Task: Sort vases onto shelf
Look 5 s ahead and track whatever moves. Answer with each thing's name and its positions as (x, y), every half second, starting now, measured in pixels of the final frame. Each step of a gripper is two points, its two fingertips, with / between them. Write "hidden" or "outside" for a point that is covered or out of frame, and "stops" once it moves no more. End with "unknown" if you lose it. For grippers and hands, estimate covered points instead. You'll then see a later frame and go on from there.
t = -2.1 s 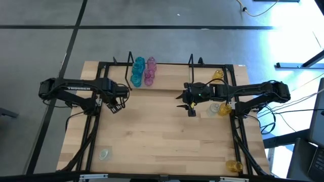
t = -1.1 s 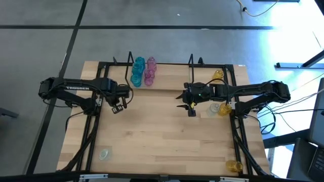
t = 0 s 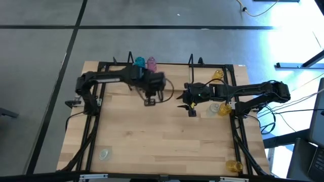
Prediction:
robot's left gripper: (154, 91)/(154, 92) (161, 75)/(161, 76) (162, 65)/(162, 66) (162, 65)/(162, 66) (161, 65)/(161, 66) (160, 62)/(161, 65) (163, 62)/(164, 66) (156, 74)/(156, 78) (142, 99)/(142, 105) (125, 119)/(126, 124) (112, 154)/(114, 158)
robot's right gripper: (177, 106)/(177, 100) (181, 106)/(181, 100) (184, 108)/(184, 102) (187, 108)/(187, 102) (187, 107)/(186, 101) (186, 107)/(186, 100) (186, 107)/(186, 100) (186, 107)/(186, 100) (184, 108)/(184, 101) (181, 120)/(180, 113) (183, 135)/(181, 127)

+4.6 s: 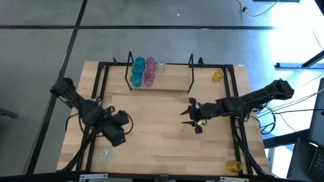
robot's left gripper: (122, 124)/(124, 130) (110, 157)/(112, 161) (103, 155)/(106, 159) (102, 154)/(104, 158) (106, 153)/(107, 155) (112, 150)/(112, 151) (126, 138)/(126, 139) (139, 116)/(138, 117) (147, 89)/(147, 90) (159, 77)/(159, 78) (159, 75)/(158, 76)
robot's right gripper: (181, 123)/(180, 116) (182, 136)/(181, 128) (180, 138)/(179, 130) (180, 138)/(179, 130) (180, 138)/(179, 130) (180, 138)/(179, 130) (180, 136)/(179, 129) (178, 130)/(178, 122) (176, 120)/(177, 113) (174, 112)/(176, 105) (174, 109)/(176, 102)

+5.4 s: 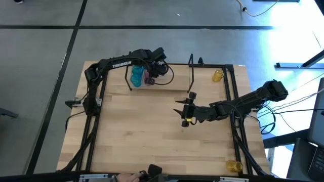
clear glass vase: hidden hidden hidden hidden hidden hidden hidden (213, 110) (213, 110) (212, 110) (204, 109)
robot's left gripper: (159, 75)/(159, 76) (159, 75)/(158, 76) (160, 73)/(158, 76) (164, 73)/(163, 77) (158, 92)/(157, 96) (148, 106)/(147, 110) stops
robot's right gripper: (174, 109)/(176, 102) (174, 109)/(175, 102) (174, 108)/(175, 102) (174, 109)/(175, 102) (177, 108)/(179, 101) (193, 111)/(195, 104) (207, 105)/(210, 100) (215, 107)/(219, 104) (213, 107)/(218, 104) (214, 108)/(218, 105) (205, 108)/(207, 105)

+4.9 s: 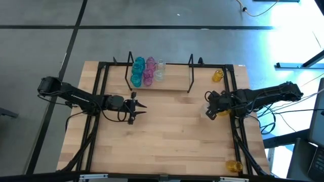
clear glass vase: (208, 109) (191, 110) (179, 97) (168, 87) (164, 82) (161, 82) (159, 82) stops
robot's right gripper: (208, 107)/(210, 105) (193, 108)/(194, 105) (179, 97)/(180, 94) (167, 86)/(168, 83) (163, 81)/(165, 78) (160, 80)/(162, 78) (158, 81)/(161, 76) stops

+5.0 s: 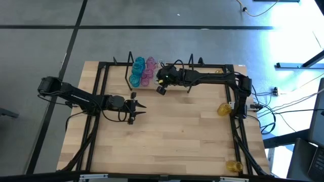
yellow glass vase: (218, 76) (218, 76) hidden hidden hidden (218, 76) (218, 76) (218, 76) (218, 74) (217, 71) (214, 65)
robot's right gripper: (157, 80)/(159, 77) (157, 80)/(160, 76) (167, 79)/(170, 73) (195, 72)/(199, 67) (211, 70)/(217, 67) (214, 71)/(219, 69) (214, 74)/(219, 72) (213, 75)/(218, 73) (214, 74)/(215, 74) (215, 72)/(216, 72) (215, 66)/(215, 66)

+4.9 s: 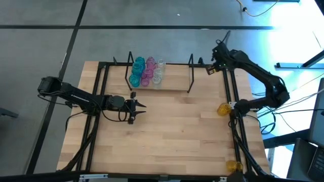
yellow glass vase: (216, 67) (205, 57) (192, 58) (180, 63) (171, 66) (170, 67) stops
robot's right gripper: (216, 68)/(216, 67) (208, 58)/(209, 58) (191, 56)/(192, 56) (177, 63)/(177, 63) (173, 66)/(173, 66) (173, 66)/(173, 66) (173, 66)/(173, 66) (171, 66)/(172, 65) (168, 64)/(170, 62) (176, 68)/(177, 66) (177, 71)/(179, 69)

